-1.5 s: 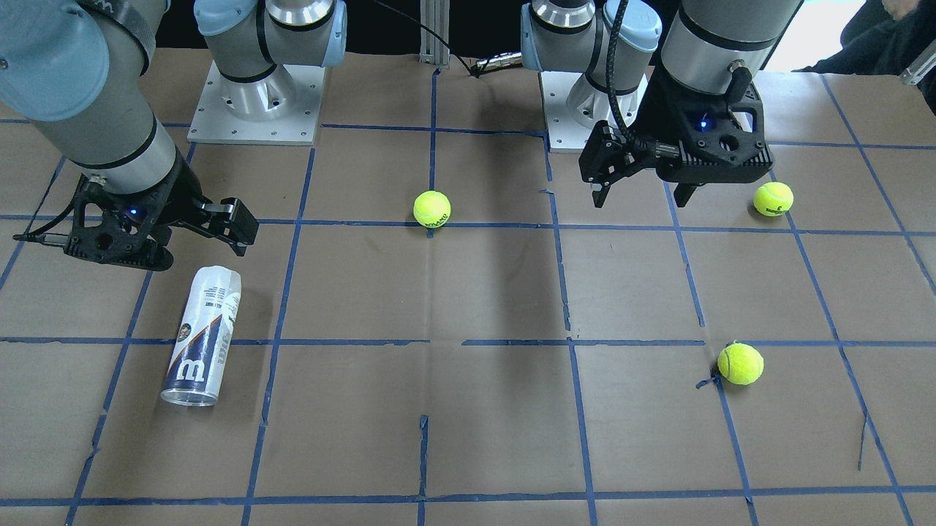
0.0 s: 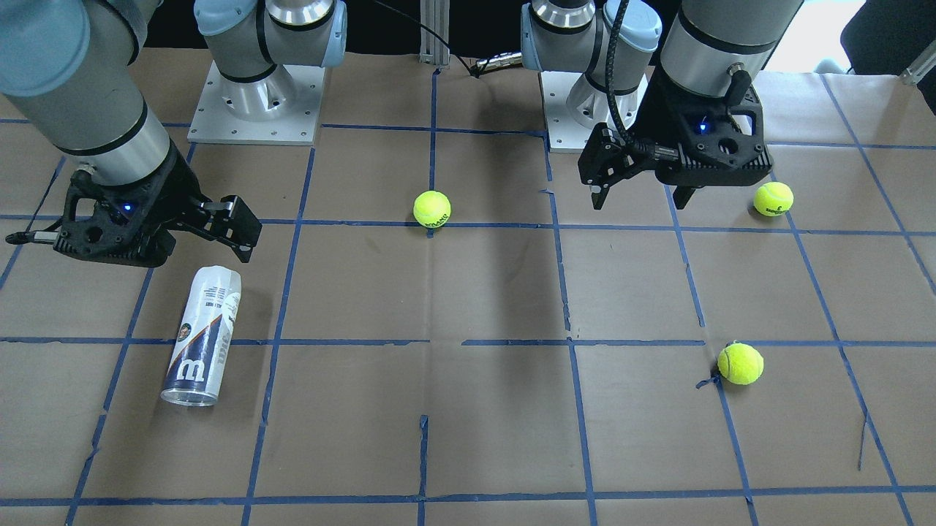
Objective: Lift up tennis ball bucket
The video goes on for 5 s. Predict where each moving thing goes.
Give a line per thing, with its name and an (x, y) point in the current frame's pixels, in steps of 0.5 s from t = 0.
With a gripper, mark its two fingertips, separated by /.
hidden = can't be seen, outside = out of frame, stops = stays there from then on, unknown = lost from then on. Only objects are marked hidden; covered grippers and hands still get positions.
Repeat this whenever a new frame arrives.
clear tennis ball can with white and blue label: (203, 335) (203, 335) (203, 335) (203, 335) (203, 335) (205, 335) (252, 358) (300, 381) (346, 402) (390, 421) (419, 433)
robot's right gripper: (246, 257)/(175, 250) (242, 262)/(171, 254) (239, 291)/(171, 287) (236, 331)/(175, 330) (232, 337)/(175, 338) (234, 341)/(188, 340) (221, 350)/(191, 351) (291, 366)/(255, 381) (377, 394)/(354, 422) (426, 414)/(417, 447) (432, 408)/(421, 455)

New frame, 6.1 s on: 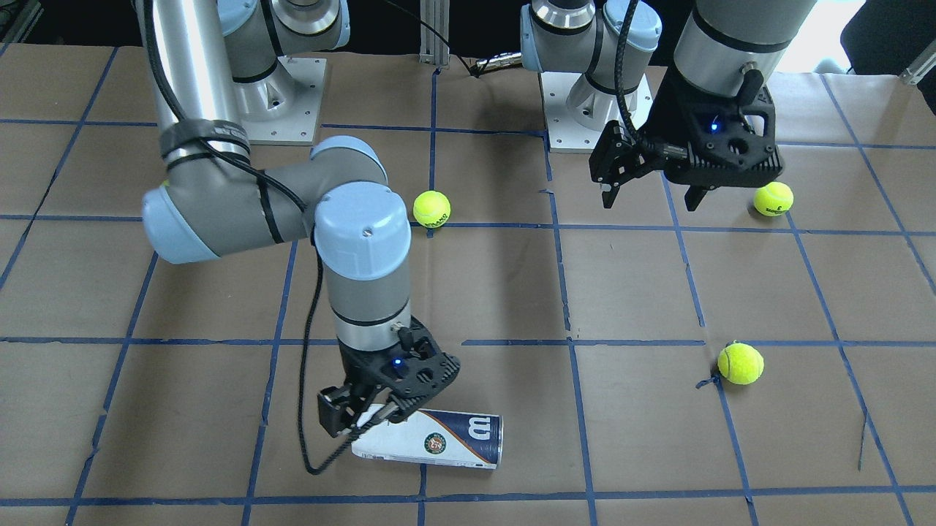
clear tennis ball can with white and blue label: (427, 437) (427, 437) (427, 437) (424, 436) (420, 436) (418, 435) (440, 428) (463, 420) (483, 417) (503, 415) (516, 413)
robot's left gripper: (681, 226)/(607, 219) (629, 322)/(566, 312) (549, 402)/(495, 390) (543, 445)/(494, 439) (509, 445)/(466, 444) (482, 440)/(456, 439) (461, 432)/(457, 433) (456, 405)/(452, 405) (491, 400)/(487, 399) (497, 400)/(489, 398) (542, 333)/(477, 314)
robot's right gripper: (353, 380)/(283, 410) (224, 290)/(143, 292) (251, 264)/(178, 265) (259, 258)/(189, 255) (233, 247)/(162, 232) (234, 248)/(163, 234) (242, 253)/(170, 241) (248, 249)/(175, 238) stops

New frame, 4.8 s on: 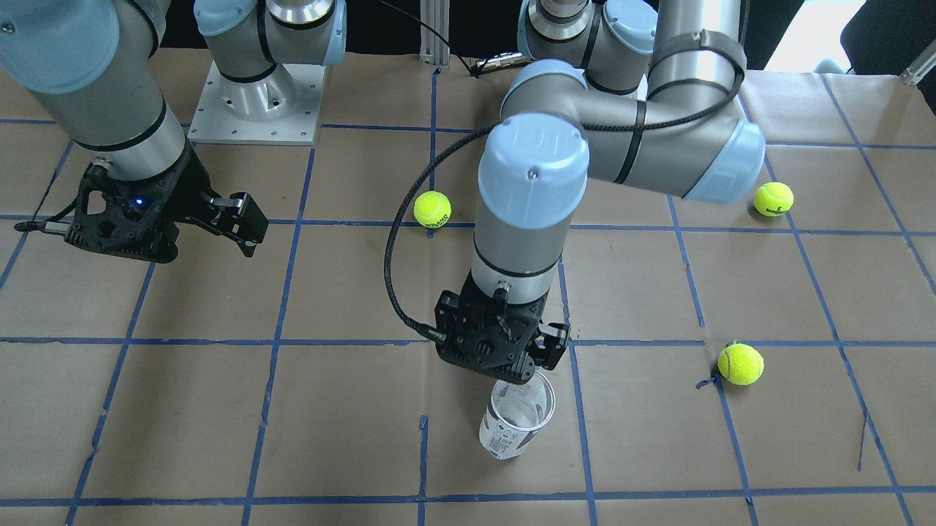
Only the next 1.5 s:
robot's left gripper: (518, 376)/(472, 362) (590, 255)/(512, 237) (654, 211)/(577, 205) (658, 188)/(585, 188)

